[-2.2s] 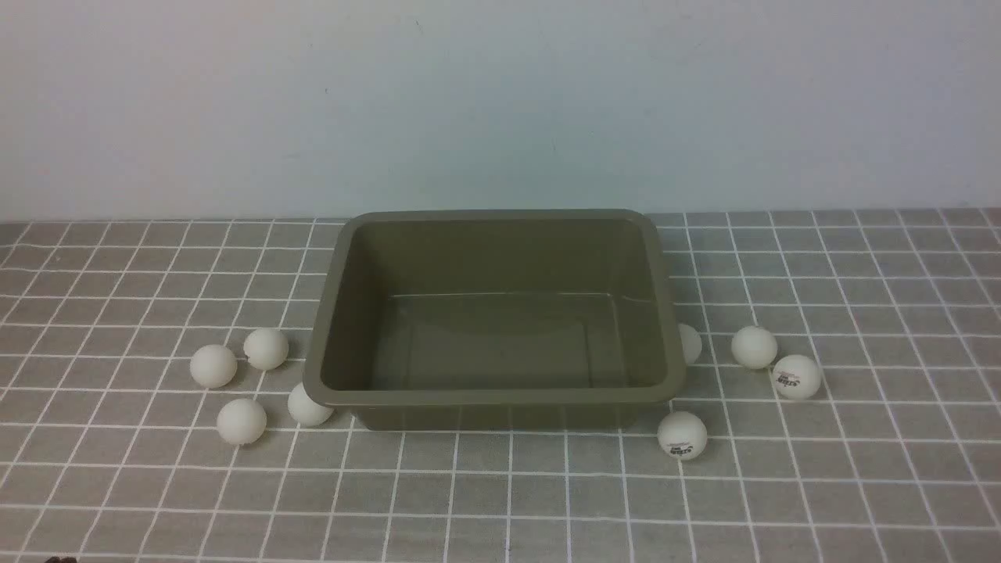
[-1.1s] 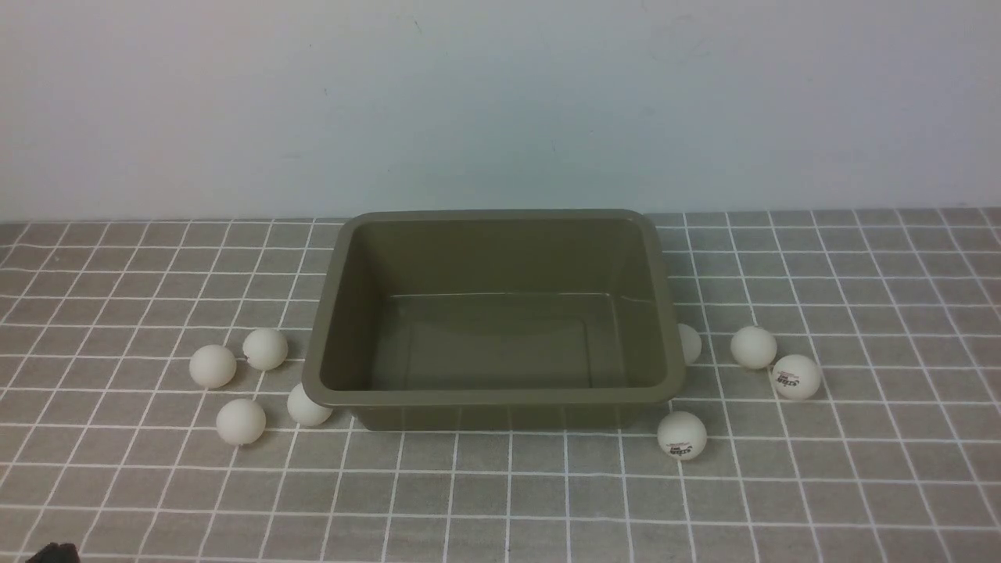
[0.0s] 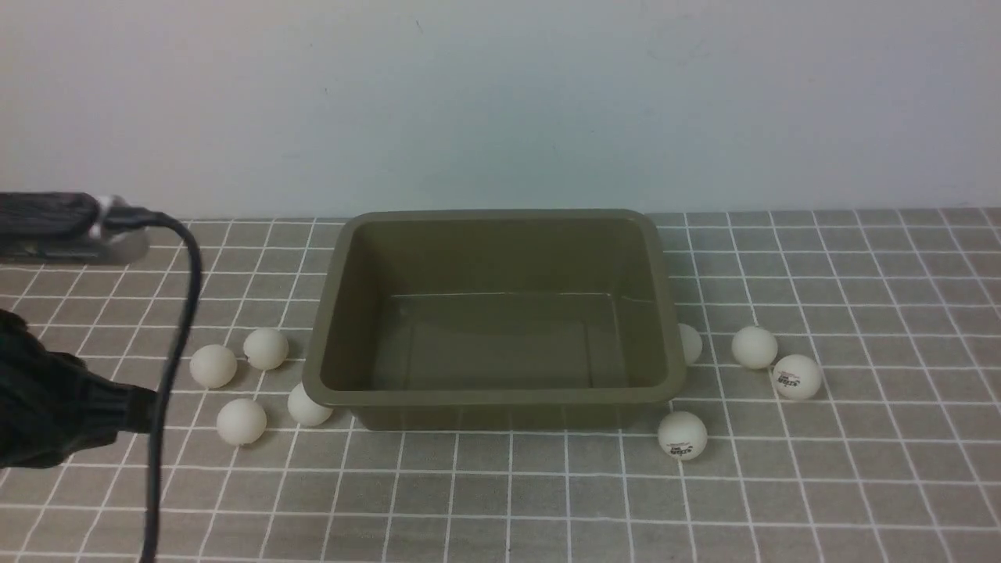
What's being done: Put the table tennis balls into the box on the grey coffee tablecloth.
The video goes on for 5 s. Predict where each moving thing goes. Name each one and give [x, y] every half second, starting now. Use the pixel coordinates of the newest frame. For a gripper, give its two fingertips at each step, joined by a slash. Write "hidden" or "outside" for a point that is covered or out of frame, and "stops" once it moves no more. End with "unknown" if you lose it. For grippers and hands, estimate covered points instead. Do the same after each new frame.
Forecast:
white table tennis ball: [241, 421] [240, 421] [239, 422] hidden hidden hidden [436, 392] [472, 390] [486, 389] [476, 389] [457, 388]
white table tennis ball: [796, 377] [796, 377] [796, 377] [796, 377] [805, 367] [814, 358] [755, 350] [592, 347] [504, 328] [483, 316] [481, 315]
white table tennis ball: [213, 366] [213, 366] hidden hidden hidden hidden [213, 366] [213, 366] [189, 335] [272, 310] [395, 354]
white table tennis ball: [266, 347] [266, 347] [266, 347] [266, 347] [266, 347] [266, 347] [269, 349] [276, 352] [283, 354] [285, 359] [286, 363]
white table tennis ball: [754, 347] [754, 347] [754, 347] [754, 347] [750, 338] [747, 329] [742, 322] [734, 319] [735, 317] hidden hidden
robot's left gripper: [95, 419]/[95, 419] [200, 408]/[201, 408] [218, 404]/[267, 408] [210, 392]/[252, 395] [334, 290]/[375, 297] [317, 251]/[353, 258] [79, 314]/[80, 314] [151, 356]/[223, 351] [184, 353]/[222, 352] [304, 220]/[342, 223] [364, 254]/[416, 264]
robot's right gripper: outside outside outside outside [819, 323]/[874, 319] [778, 373]/[821, 369] [687, 235]/[725, 233] [612, 228]/[677, 212] [878, 294]/[884, 294] [686, 439]/[734, 427] [687, 466]/[725, 457]

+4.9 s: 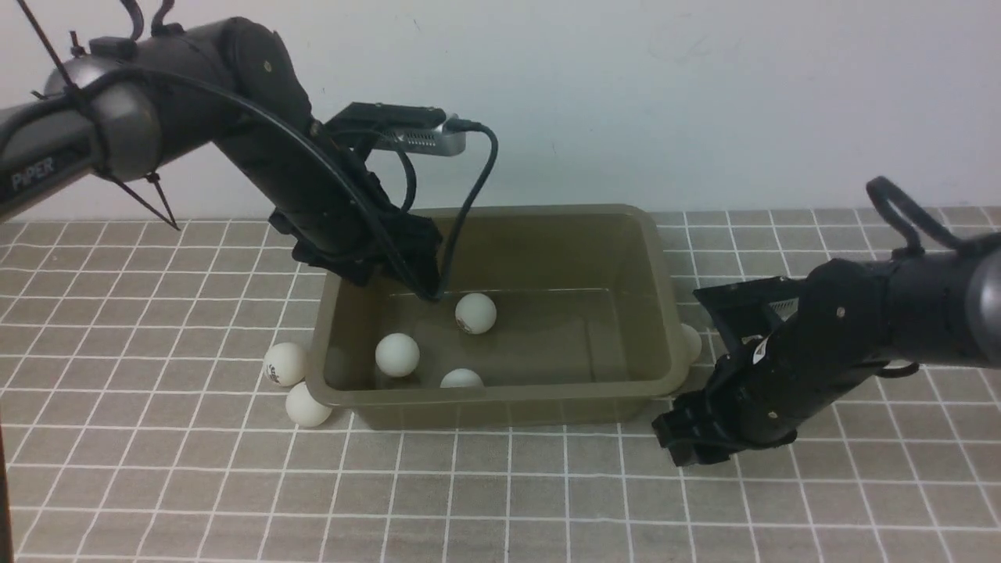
white table tennis ball: [475, 313] [506, 325] [542, 341] [567, 349] [569, 342] [579, 357] [594, 389] [554, 387] [528, 386] [518, 386] [518, 386]
white table tennis ball: [397, 355] [392, 350] [396, 348] [401, 350] [402, 350] [399, 348] [399, 347] [399, 354] [407, 361] [418, 364] [422, 361]
white table tennis ball: hidden hidden [565, 276] [434, 292] [420, 306] [447, 316] [486, 298] [507, 298] [538, 294] [568, 290] [581, 288]
white table tennis ball: [286, 363] [286, 363] [284, 363] [280, 301] [340, 258] [483, 330] [555, 317] [552, 315] [557, 324] [568, 336] [579, 342]
white table tennis ball: hidden [737, 317] [737, 317] [737, 317] [737, 317] [745, 259] [726, 208] [644, 301] [619, 334] [626, 322] [624, 308]
white table tennis ball: [310, 404] [310, 404] [310, 404] [310, 404] [310, 404] [310, 404] [310, 404] [310, 404] [301, 399] [321, 349] [391, 263]
white table tennis ball: [680, 344] [680, 344] [680, 344] [680, 344] [680, 344] [680, 344] [680, 344] [680, 344] [695, 341] [722, 342] [746, 341]
olive green plastic box: [499, 316] [500, 316] [501, 316] [503, 316] [504, 316] [504, 316] [505, 316] [509, 316] [522, 315] [533, 314] [533, 314]
robot's left gripper: [375, 276]/[431, 287] [216, 257]/[216, 257] [255, 348]/[311, 348] [242, 355]/[278, 360] [360, 224]/[396, 230] [398, 267]/[442, 280] [271, 227]/[271, 227] [256, 398]/[283, 403] [276, 392]/[326, 403] [255, 329]/[293, 337] [395, 284]/[433, 290]
robot's right gripper: [679, 452]/[717, 443] [695, 288]/[739, 281] [633, 233]/[693, 217] [954, 91]/[974, 88] [767, 243]/[810, 245] [724, 313]/[758, 312] [641, 160]/[678, 157] [655, 173]/[714, 152] [794, 73]/[839, 65] [787, 163]/[828, 158] [747, 300]/[796, 299]

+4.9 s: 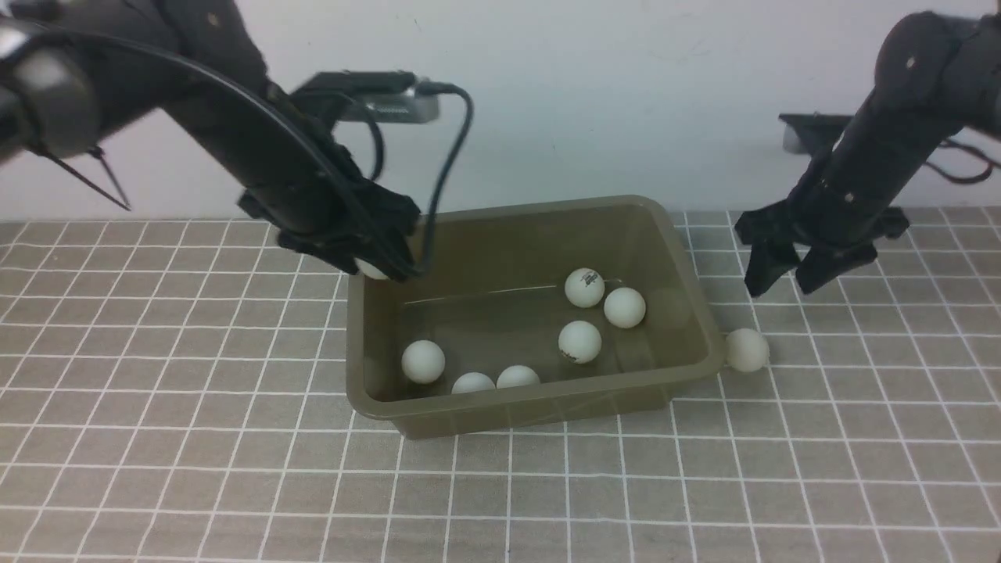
white table tennis ball: [474, 393] [474, 393] [474, 393] [467, 394] [436, 403] [422, 407] stops
white table tennis ball: [518, 386] [518, 386] [518, 386] [517, 387] [511, 390] [492, 391] [478, 392] stops
white table tennis ball: [583, 288] [571, 290] [558, 292] [552, 293] [570, 291] [569, 291] [560, 293] [553, 294] [559, 292] stops
white table tennis ball: [579, 341] [579, 348] [580, 354] [593, 362] [638, 373] [613, 376] [576, 380] [542, 383] [524, 385] stops
white table tennis ball: [377, 258] [448, 283] [520, 307] [577, 328] [573, 336] [569, 343] stops
white table tennis ball: [746, 350] [747, 306] [747, 262] [702, 249] [507, 330] [460, 299] [476, 299] [493, 298] [508, 297] [503, 299] [492, 300]
robot's left gripper: [367, 266]/[404, 272] [398, 281]/[452, 286] [403, 256]/[403, 256] [285, 105]/[285, 105] [212, 192]/[212, 192] [214, 159]/[214, 159] [242, 134]/[242, 134] [95, 274]/[95, 274] [65, 365]/[65, 365] outside [48, 556]/[48, 556]
robot's right gripper: [755, 288]/[798, 286] [736, 357]/[788, 356] [753, 373]/[791, 372] [666, 243]/[704, 239] [607, 197]/[667, 179] outside outside stops

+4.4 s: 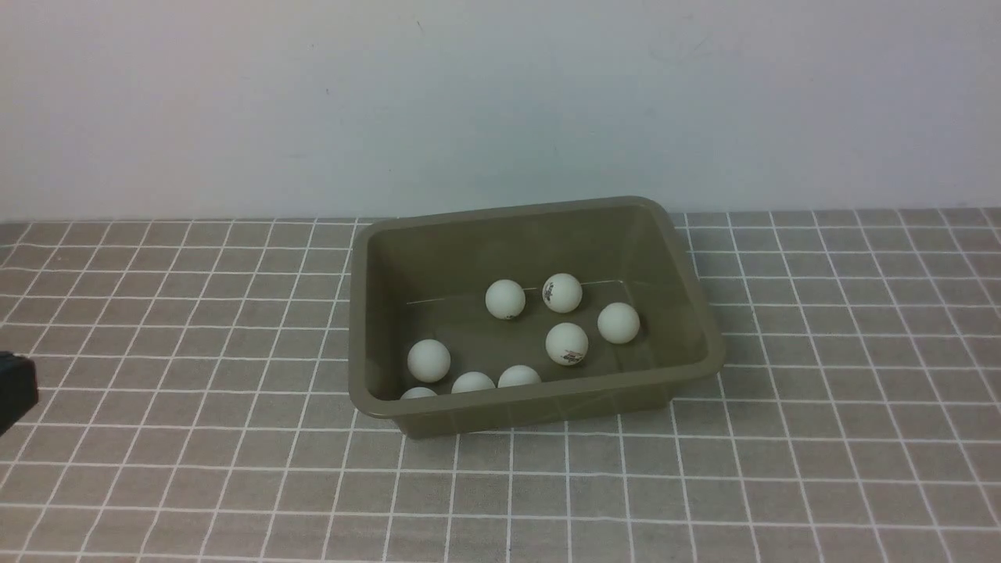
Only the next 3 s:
white table tennis ball: [505, 299] [494, 300] [483, 301] [475, 302] [483, 302] stops
robot's left gripper: [18, 377]/[18, 377] [32, 528]/[32, 528] outside stops

